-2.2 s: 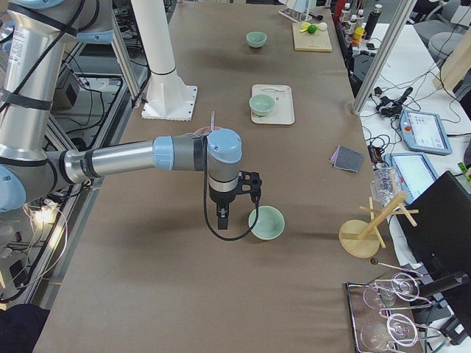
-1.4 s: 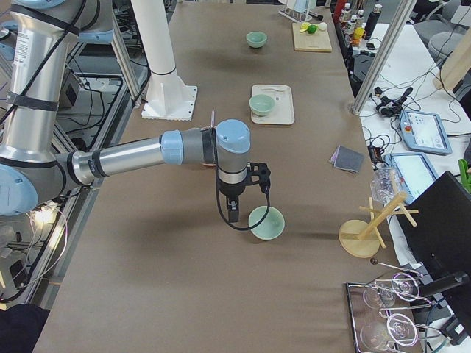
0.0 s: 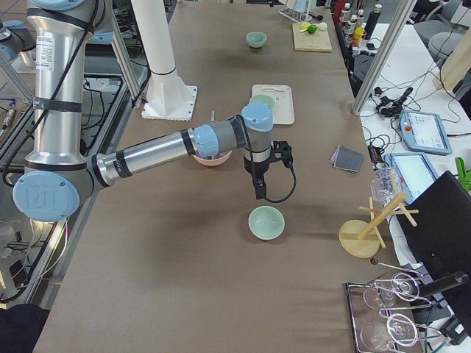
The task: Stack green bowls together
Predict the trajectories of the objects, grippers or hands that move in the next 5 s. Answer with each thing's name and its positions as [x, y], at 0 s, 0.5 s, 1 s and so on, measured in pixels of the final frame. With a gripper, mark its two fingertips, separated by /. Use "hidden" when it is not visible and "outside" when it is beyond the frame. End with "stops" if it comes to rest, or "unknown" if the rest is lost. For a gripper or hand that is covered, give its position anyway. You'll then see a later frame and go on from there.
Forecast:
light green bowl: [256, 40] [256, 40] [256, 40] [256, 40] [256, 40] [256, 40] [258, 40] [261, 41] [263, 44] [263, 59] [263, 74]
robot's left gripper: [275, 2]/[270, 8] [269, 12]/[266, 18] [262, 21]/[259, 27] [259, 28]/[257, 31] [257, 32]/[255, 34] [256, 34]/[255, 35] [255, 35]/[255, 35] [258, 36]/[258, 36] [264, 38]/[264, 38] [265, 57]/[265, 57] [258, 71]/[258, 72]
robot's right gripper: [254, 177]/[259, 198] [255, 179]/[259, 198] [257, 181]/[261, 201] [257, 182]/[261, 202] [256, 182]/[260, 202] [256, 183]/[260, 203] [256, 183]/[260, 203] [255, 183]/[259, 203] [252, 186]/[256, 207] stops

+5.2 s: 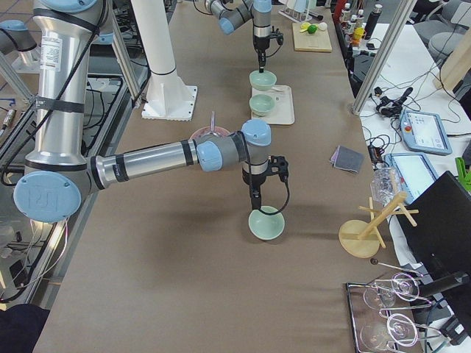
light green bowl: [263, 80] [263, 87] [263, 94] [263, 100] stops
robot's left gripper: [259, 76]/[259, 77] [256, 88]/[256, 88] [257, 92]/[257, 92] [258, 94]/[259, 94] [258, 94]/[259, 94] [258, 95]/[258, 95] [258, 95]/[258, 95] [258, 95]/[258, 96] [258, 91]/[259, 96] [262, 64]/[260, 73] [270, 35]/[265, 43]
robot's right gripper: [252, 188]/[255, 208] [252, 189]/[255, 210] [252, 189]/[255, 210] [252, 189]/[255, 210] [252, 190]/[255, 210] [252, 190]/[255, 211] [252, 190]/[255, 211] [252, 190]/[255, 211] [252, 191]/[255, 211] [255, 188]/[261, 208] [252, 206]/[258, 228]

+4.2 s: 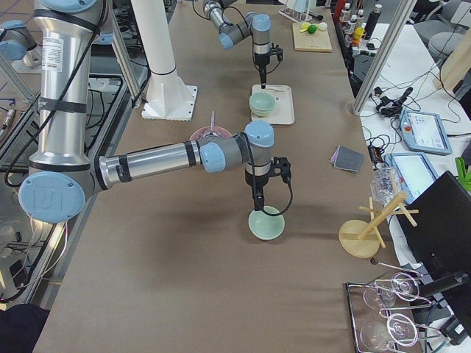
robot's left gripper: [260, 83]/[260, 90] [266, 52]/[262, 61] [269, 30]/[264, 37] [268, 28]/[262, 36] stops
robot's right gripper: [254, 189]/[258, 210] [254, 192]/[260, 213] [252, 219]/[257, 241] [272, 225]/[274, 243] [278, 230]/[279, 245] [273, 232]/[273, 245] [267, 235]/[267, 248] [266, 237]/[266, 247] [267, 235]/[267, 245] stops

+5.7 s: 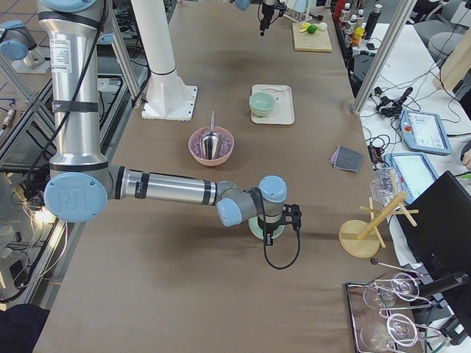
light green bowl: [266, 223] [271, 213] [276, 203] [294, 156] [286, 131] [275, 109] [268, 96] [265, 98] [263, 100] stops
robot's left gripper: [264, 30]/[260, 37] [264, 30]/[260, 37] [264, 30]/[260, 37] [264, 30]/[259, 37] [266, 22]/[262, 28] [268, 7]/[264, 12] [265, 5]/[261, 10] stops
robot's right gripper: [266, 235]/[267, 242] [267, 237]/[267, 239] [275, 217]/[275, 219] [291, 168]/[291, 169] [288, 121]/[287, 122] [275, 107]/[274, 108] [261, 101]/[261, 102] [257, 103]/[257, 103] [256, 106]/[256, 107] stops

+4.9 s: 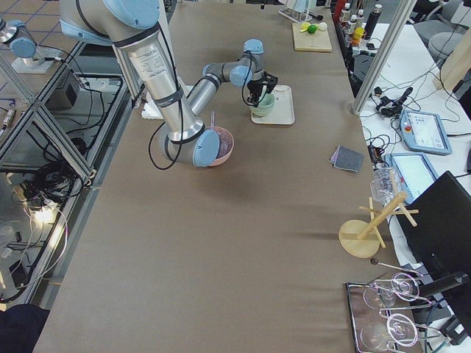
robot's right gripper: [256, 107]/[256, 107] [256, 107]/[256, 107] [256, 106]/[256, 107] [257, 106]/[256, 107] [258, 107]/[258, 107] [259, 107]/[259, 107] [259, 107]/[259, 107] [259, 106]/[258, 107] [260, 105]/[259, 109] [270, 101]/[267, 113] [280, 144]/[282, 160]

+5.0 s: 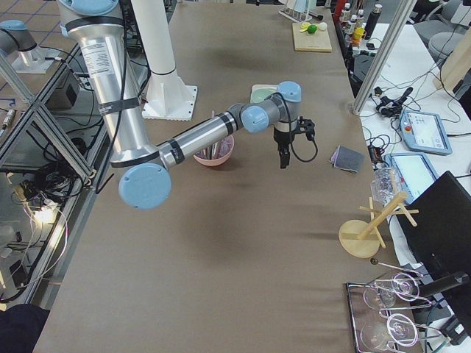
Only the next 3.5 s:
robot's left gripper: [257, 2]/[255, 7] outside/[253, 1] outside outside stops
robot's right gripper: [280, 150]/[282, 166] [257, 212]/[259, 233] [232, 241]/[232, 268] [230, 243]/[229, 270] [232, 240]/[231, 268] stops

